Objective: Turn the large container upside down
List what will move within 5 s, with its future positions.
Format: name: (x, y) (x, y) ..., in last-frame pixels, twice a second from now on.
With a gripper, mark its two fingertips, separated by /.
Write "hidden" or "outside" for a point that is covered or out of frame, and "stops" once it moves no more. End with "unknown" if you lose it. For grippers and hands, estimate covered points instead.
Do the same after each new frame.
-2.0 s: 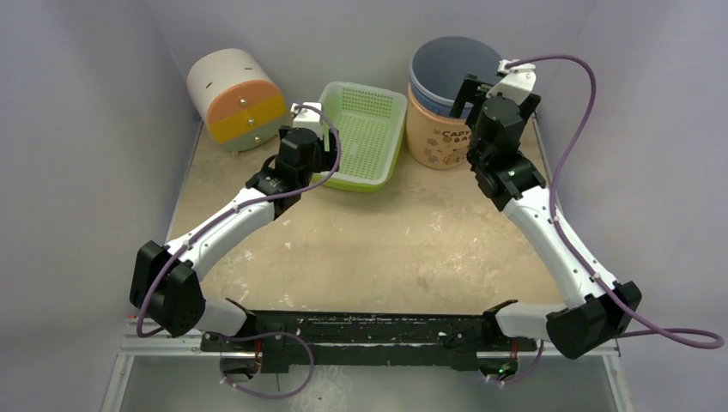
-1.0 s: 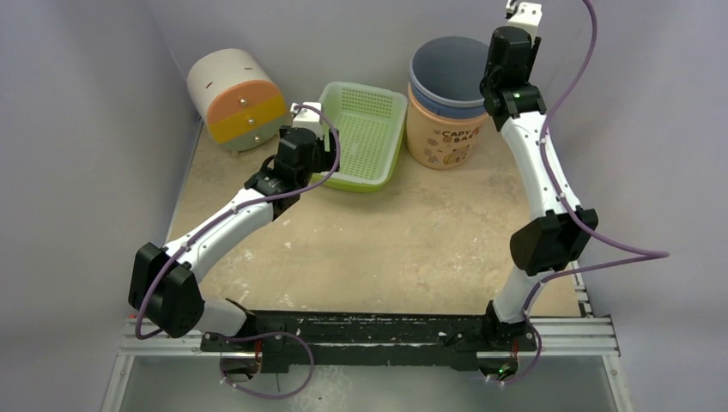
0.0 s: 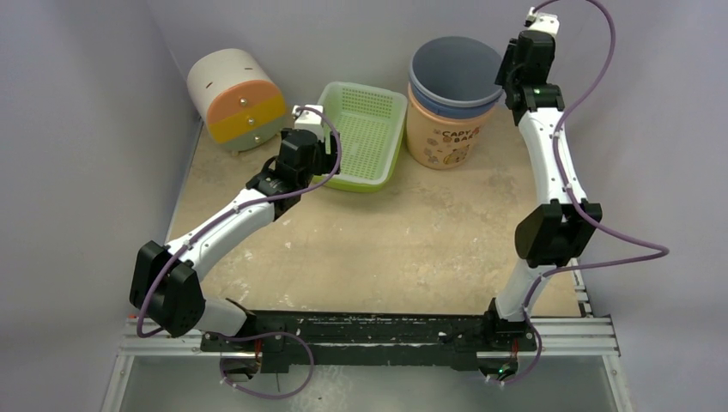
large grey bucket: (454, 93) (453, 94) (451, 95) (453, 97) (462, 89) (461, 104) (466, 106) (466, 106) (466, 106) (466, 106) (465, 97)
blue bucket: (453, 102) (452, 103) (450, 105) (454, 108) (462, 102) (460, 116) stops
orange printed bucket: (449, 115) (449, 115) (448, 117) (454, 121) (463, 115) (457, 128) stops
robot's right gripper: (507, 71)/(521, 74) (494, 76)/(507, 79) (500, 76)/(502, 76) (504, 67)/(506, 68) (516, 58)/(518, 58) (510, 79)/(512, 79) (506, 66)/(518, 68) (513, 66)/(527, 69) (513, 74)/(526, 77) (514, 82)/(521, 83) (516, 81)/(517, 81)

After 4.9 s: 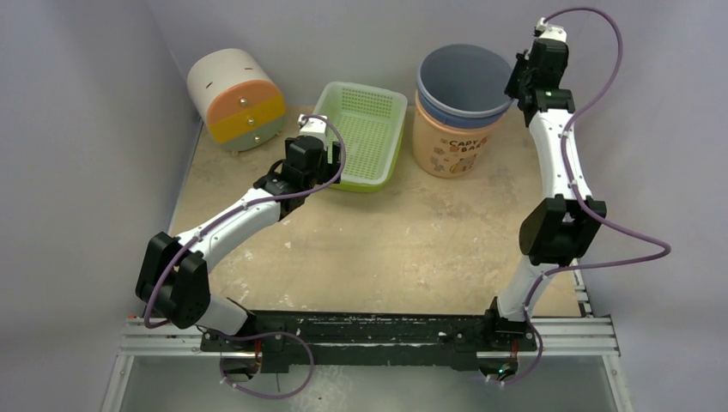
large grey bucket: (462, 101) (483, 69) (491, 41) (465, 81) (405, 148) (377, 178) (369, 175) (372, 210) (367, 221) stops
blue bucket: (460, 112) (480, 116) (484, 110) stops
orange printed bucket: (456, 124) (475, 132) stops
robot's left gripper: (307, 162)/(336, 165) (307, 162)/(336, 165) (298, 159)/(328, 161) (211, 99)/(248, 84) (212, 99)/(250, 86) (217, 101)/(255, 90) (238, 112)/(273, 108) (240, 114)/(275, 110) (262, 117)/(289, 117) (361, 152)/(378, 164) (405, 194)/(422, 210)
robot's right gripper: (516, 82)/(517, 83) (548, 44)/(549, 44) (582, 7)/(583, 7) (538, 51)/(539, 51) (450, 106)/(450, 106) (418, 138)/(418, 138) (409, 136)/(410, 136) (408, 165)/(409, 165) (398, 176)/(415, 170) (423, 126)/(458, 127) (461, 94)/(498, 101)

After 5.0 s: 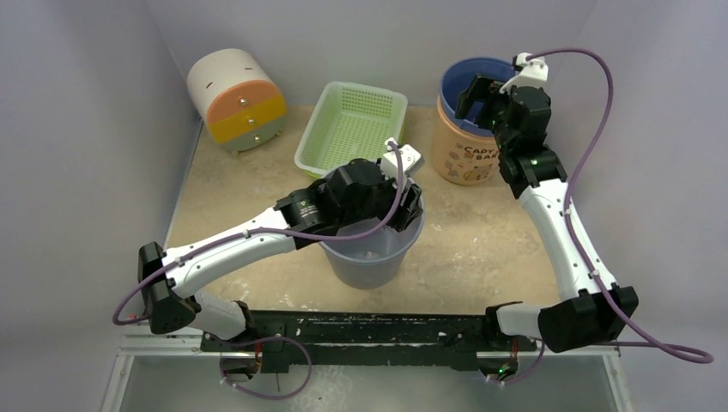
large grey bucket: (366, 222) (372, 227) (373, 228) (369, 224) (361, 216) (332, 207) (336, 208) (436, 218) (435, 221) (440, 220) (428, 206)
robot's left gripper: (405, 194)/(422, 210) (407, 193)/(429, 209) (417, 191)/(442, 208) (414, 199)/(437, 210) (413, 203)/(425, 208) (385, 206)/(388, 207) (391, 210)/(394, 211) (440, 194)/(442, 194) (407, 192)/(407, 191) (395, 188)/(394, 187) (374, 192)/(374, 190)
robot's right gripper: (462, 94)/(499, 101) (468, 104)/(504, 111) (470, 102)/(505, 110) (472, 109)/(506, 116) (475, 110)/(510, 118) (473, 114)/(507, 121) (488, 112)/(522, 122) (490, 113)/(523, 124) (495, 108)/(528, 120) (496, 102)/(530, 114) (493, 102)/(526, 113)

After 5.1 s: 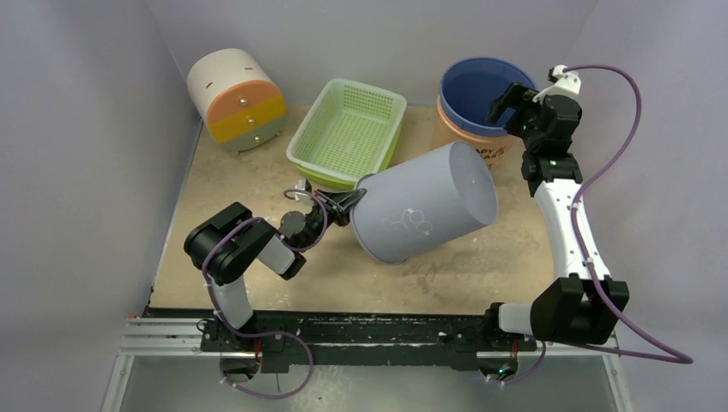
large grey bucket: (424, 203) (407, 226) (389, 256) (395, 256) (395, 256) (395, 256) (366, 265) (290, 254) (267, 249) (251, 244) (216, 238)
robot's left gripper: (368, 195)/(368, 194) (360, 216)/(360, 211) (357, 238)/(360, 229) (361, 225)/(369, 215) (324, 188)/(344, 183) (299, 140)/(326, 135) (297, 138)/(326, 135) (297, 121)/(327, 118) (297, 122)/(327, 120) (299, 124)/(330, 122) (301, 128)/(332, 128)
robot's right gripper: (493, 102)/(526, 113) (492, 101)/(525, 112) (493, 100)/(526, 111) (492, 105)/(526, 115) (467, 143)/(501, 150) (450, 197)/(481, 205) (408, 236)/(438, 240) (329, 230)/(359, 228) (330, 221)/(362, 217) (320, 262)/(348, 246) (259, 243)/(283, 222)

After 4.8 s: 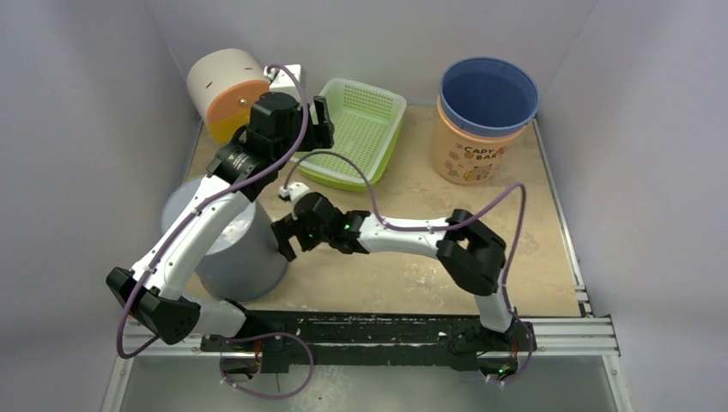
large grey bucket: (224, 239) (198, 234) stops
blue bucket: (485, 110) (485, 110) (485, 110) (485, 110) (485, 110) (485, 110) (487, 110) (495, 116) (491, 124) (482, 125) (481, 123)
orange printed bucket: (478, 130) (478, 130) (478, 130) (478, 130) (478, 130) (478, 130) (479, 130) (481, 134) (471, 137) (463, 137) (463, 137)
robot's left gripper: (302, 126)/(332, 126) (301, 132)/(332, 133) (300, 128)/(331, 125) (312, 127)/(339, 121) (263, 120)/(288, 105) (271, 148)/(295, 135) (274, 150)/(298, 138) (277, 151)/(301, 139) (327, 138)/(349, 130) (379, 130)/(396, 126) (420, 141)/(435, 137)
robot's right gripper: (280, 251)/(305, 232) (250, 242)/(271, 219) (320, 205)/(347, 189) (387, 178)/(418, 164) (405, 135)/(441, 130) (431, 85)/(467, 85) (433, 102)/(459, 100) (454, 99)/(454, 99) (462, 88)/(463, 88) (453, 95)/(454, 95) (447, 97)/(448, 97)

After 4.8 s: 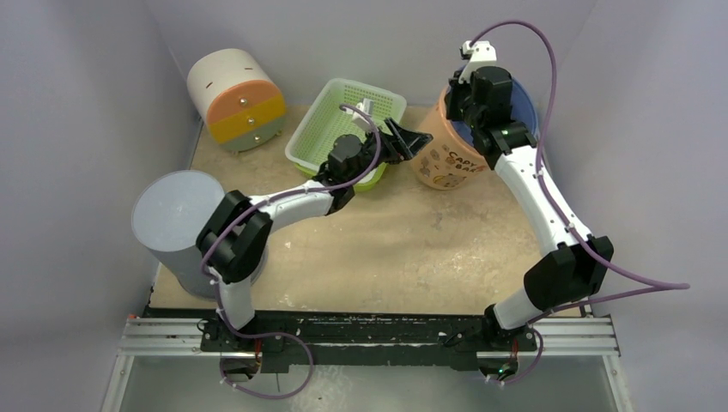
blue bucket: (482, 124) (478, 122) (483, 128) (488, 135) (493, 119) (489, 116) (499, 133) (502, 122) (491, 117) stops
orange printed bucket: (464, 137) (462, 137) (467, 144) (473, 153) (473, 136) (467, 130) (479, 137) (487, 127) (475, 127) (464, 134) (467, 133)
robot's left gripper: (414, 139)/(430, 135) (425, 129)/(439, 125) (431, 131)/(446, 126) (431, 129)/(446, 125) (415, 143)/(434, 140) (392, 152)/(413, 152) (389, 152)/(410, 153) (386, 156)/(408, 157) (381, 157)/(403, 159) (375, 155)/(398, 157) (387, 131)/(406, 130)
robot's right gripper: (449, 96)/(450, 96) (443, 102)/(443, 101) (443, 107)/(443, 107) (449, 113)/(450, 112) (462, 103)/(463, 103) (467, 81)/(468, 81) (471, 115)/(472, 115) (457, 105)/(458, 105) (456, 94)/(457, 94) (466, 94)/(467, 94) (460, 90)/(461, 90)

